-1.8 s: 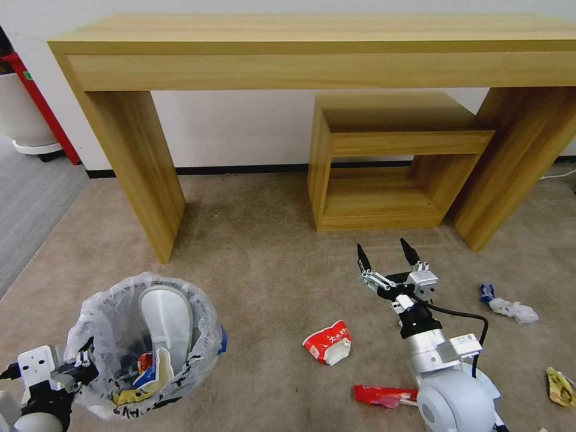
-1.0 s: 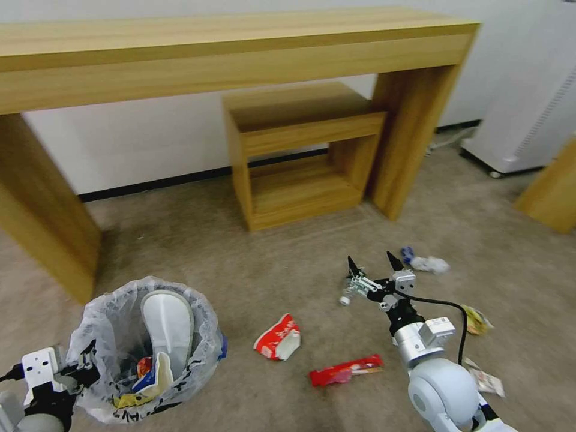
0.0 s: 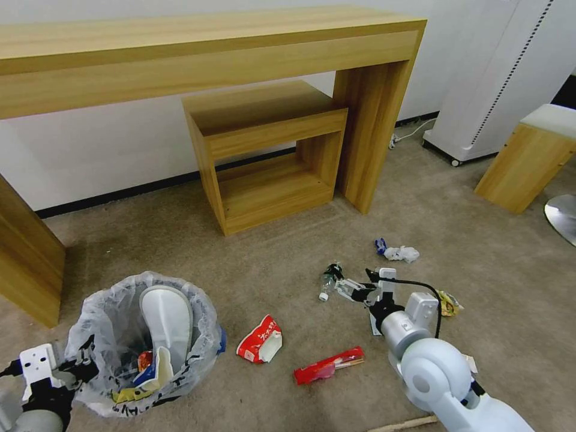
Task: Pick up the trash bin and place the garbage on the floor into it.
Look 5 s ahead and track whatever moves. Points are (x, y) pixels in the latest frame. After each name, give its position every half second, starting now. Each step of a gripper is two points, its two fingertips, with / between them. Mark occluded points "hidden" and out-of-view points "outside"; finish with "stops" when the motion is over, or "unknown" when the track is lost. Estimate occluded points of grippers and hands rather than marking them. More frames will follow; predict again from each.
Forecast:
trash bin with plastic liner: (144, 345) (139, 343) (133, 343) (133, 354) (135, 358) (137, 360) (140, 362) (142, 361) stops
crushed red paper cup: (260, 340) (260, 340) (260, 340) (260, 340) (260, 340) (260, 340) (260, 339) (260, 339) (265, 334) (271, 300) (249, 203)
robot's left gripper: (91, 338)/(92, 337) (87, 337)/(88, 337) (76, 336)/(77, 335) (78, 348)/(79, 348) (81, 353)/(82, 352) (84, 355)/(85, 355) (86, 357)/(87, 356) (88, 355)/(89, 354) (89, 352)/(90, 351) stops
robot's right gripper: (367, 271)/(333, 268) (346, 279)/(314, 275) (304, 292)/(273, 290) (290, 309)/(257, 306) (285, 328)/(253, 322) (283, 338)/(252, 331) (286, 339)/(257, 332) (287, 340)/(261, 334) (279, 337)/(269, 335) (285, 316)/(285, 316) (271, 172)/(271, 172)

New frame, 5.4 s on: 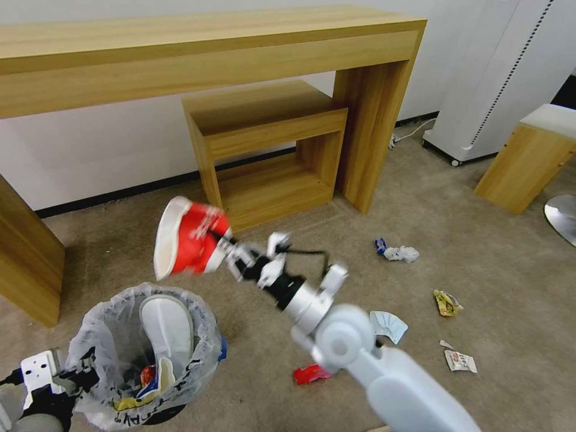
crushed red paper cup: (190, 239) (160, 286) (156, 307) (169, 351) (170, 346) (171, 344) (173, 343) (172, 344) (171, 345) (170, 345) (172, 353)
red chopstick packet: (329, 365) (329, 365) (329, 365) (329, 365) (329, 365) (329, 365) (329, 365) (321, 364) (306, 362) (301, 362) (301, 362)
wooden stick: (398, 427) hidden hidden hidden (398, 427) (398, 427) (398, 427) (388, 422) (371, 413) (366, 409) (366, 409)
robot's right gripper: (213, 230)/(212, 230) (181, 274)/(180, 274) (183, 286)/(167, 292) (206, 253)/(171, 263) (347, 167)/(302, 185) (443, 213)/(389, 220) (438, 227)/(385, 232) (419, 229)/(371, 233) (399, 240)/(356, 243) (359, 284)/(326, 275) (331, 336)/(301, 321)

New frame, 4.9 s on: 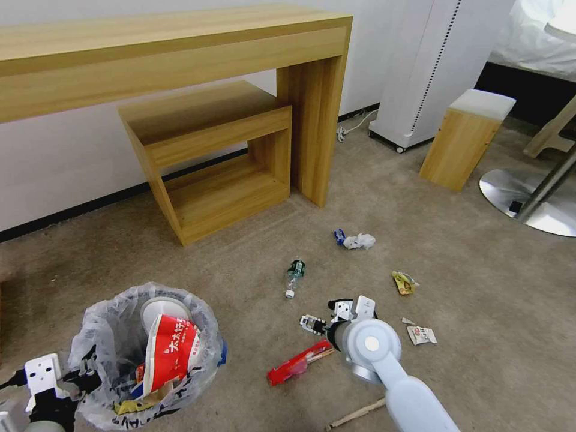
trash bin with plastic liner: (147, 356) (150, 362) (153, 367) (155, 369) (156, 371) (156, 372) (157, 374) (158, 374) (158, 374) (162, 371) (163, 369)
crushed red paper cup: (172, 352) (174, 357) (177, 362) (178, 364) (178, 366) (179, 368) (179, 369) (181, 370) (181, 369) (185, 367) (187, 364)
red chopstick packet: (301, 362) (301, 362) (301, 362) (301, 362) (301, 362) (301, 362) (301, 362) (301, 362) (301, 360) (318, 278) (277, 259)
robot's left gripper: (92, 348)/(93, 348) (98, 354)/(99, 353) (101, 357)/(102, 357) (102, 359)/(103, 359) (102, 361)/(103, 360) (102, 364)/(103, 363) (104, 365)/(105, 365) (105, 367)/(106, 366) (104, 366)/(105, 365) (109, 365)/(110, 365) (116, 359)/(117, 358)
robot's right gripper: (332, 334)/(302, 320) (326, 346)/(297, 331) (318, 364)/(289, 349) (310, 367)/(281, 352) (305, 378)/(277, 361) (309, 379)/(283, 361) (311, 375)/(286, 356) (305, 367)/(291, 357) (297, 362)/(297, 361) (319, 300)/(319, 300) (282, 203)/(282, 203)

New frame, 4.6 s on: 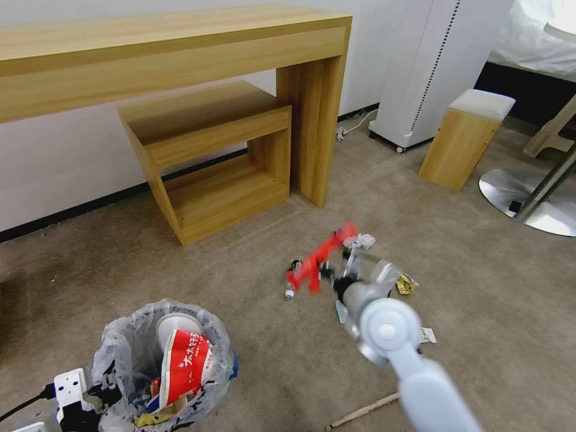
trash bin with plastic liner: (163, 371) (164, 368) (164, 366) (165, 364) (165, 365) (165, 365) (165, 366) (169, 365) (177, 363) (187, 361) (189, 358)
crushed red paper cup: (185, 366) (187, 363) (189, 361) (190, 359) (189, 360) (189, 360) (189, 361) (193, 359) (202, 355) (211, 355) (212, 351)
red chopstick packet: (322, 257) (266, 259) (210, 261) (165, 267) (167, 282) (167, 294) (165, 301) (169, 300) (175, 297) (187, 296) (190, 292)
robot's left gripper: (111, 363)/(112, 363) (117, 358)/(118, 358) (117, 356)/(118, 356) (115, 356)/(116, 356) (114, 357)/(115, 357) (114, 357)/(115, 357) (114, 359)/(115, 358) (117, 360)/(118, 359) (126, 355)/(127, 355) (138, 354)/(139, 354) (140, 344)/(141, 344)
robot's right gripper: (319, 262)/(319, 262) (269, 208)/(268, 208) (185, 244)/(185, 244) (166, 280)/(166, 280) (168, 293)/(168, 293) (178, 295)/(167, 303) (188, 289)/(156, 310) (206, 248)/(171, 264) (267, 214)/(233, 225) (342, 247)/(306, 243) (410, 189)/(366, 191)

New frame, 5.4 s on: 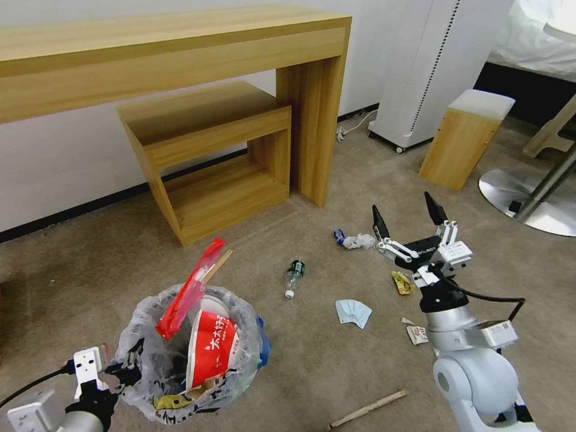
trash bin with plastic liner: (191, 355) (192, 355) (192, 356) (191, 358) (190, 358) (189, 359) (188, 361) (186, 362) (179, 358) (177, 361) (176, 363)
crushed red paper cup: (213, 348) (214, 348) (213, 350) (212, 352) (211, 352) (209, 353) (209, 355) (208, 356) (202, 352) (200, 355) (199, 358)
red chopstick packet: (193, 289) (194, 289) (194, 290) (193, 292) (192, 292) (191, 293) (191, 296) (189, 298) (182, 294) (180, 297) (178, 299)
wooden stick: (366, 409) (365, 409) (353, 403) (333, 394) (313, 390) (304, 389) stops
robot's left gripper: (142, 341)/(143, 341) (143, 340)/(144, 340) (143, 341)/(143, 341) (142, 344)/(143, 344) (140, 345)/(141, 345) (140, 343)/(141, 343) (139, 347)/(140, 347) (138, 347)/(139, 347) (130, 346)/(130, 345) (121, 351)/(122, 350) (124, 353)/(125, 353)
robot's right gripper: (426, 196)/(374, 209) (433, 208)/(382, 217) (418, 218)/(370, 227) (397, 233)/(354, 239) (385, 240)/(345, 244) (356, 310)/(324, 300) (344, 365)/(311, 349) (329, 359)/(297, 343) (322, 366)/(290, 352) (323, 375)/(289, 362) (320, 380)/(286, 368)

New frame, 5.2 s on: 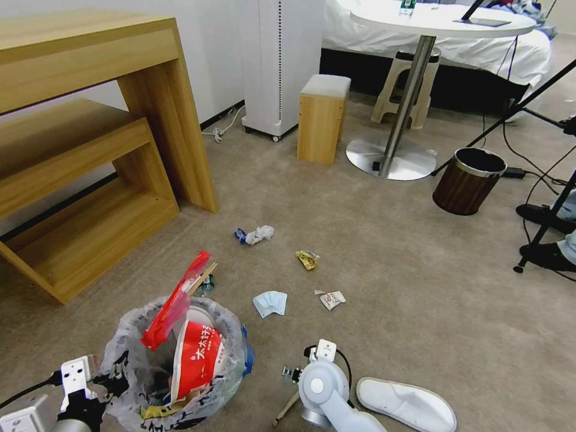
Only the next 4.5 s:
trash bin with plastic liner: (176, 365) (176, 368) (178, 371) (179, 372) (180, 374) (182, 374) (184, 375) (184, 375) (184, 375) (180, 372)
crushed red paper cup: (198, 359) (199, 363) (199, 366) (200, 368) (202, 369) (202, 370) (203, 372) (203, 372) (203, 372) (200, 368)
red chopstick packet: (177, 301) (179, 304) (180, 308) (181, 309) (184, 310) (185, 311) (186, 313) (186, 313) (187, 313) (183, 309)
wooden stick: (304, 389) (304, 389) (304, 389) (304, 389) (304, 389) (304, 389) (303, 389) (306, 386) (320, 365) (324, 235)
robot's left gripper: (126, 354)/(127, 354) (127, 358)/(128, 358) (128, 360)/(129, 360) (129, 361)/(130, 361) (131, 362)/(132, 362) (132, 363)/(133, 363) (134, 364)/(135, 364) (134, 364)/(135, 364) (134, 365)/(135, 364) (129, 360)/(130, 360)
robot's right gripper: (324, 385)/(290, 371) (319, 386)/(286, 370) (318, 388)/(288, 373) (315, 392)/(290, 379) (313, 391)/(294, 381) (313, 392)/(295, 383) (311, 387)/(301, 382) (306, 382)/(305, 382) (318, 364)/(318, 364) (331, 246)/(331, 246)

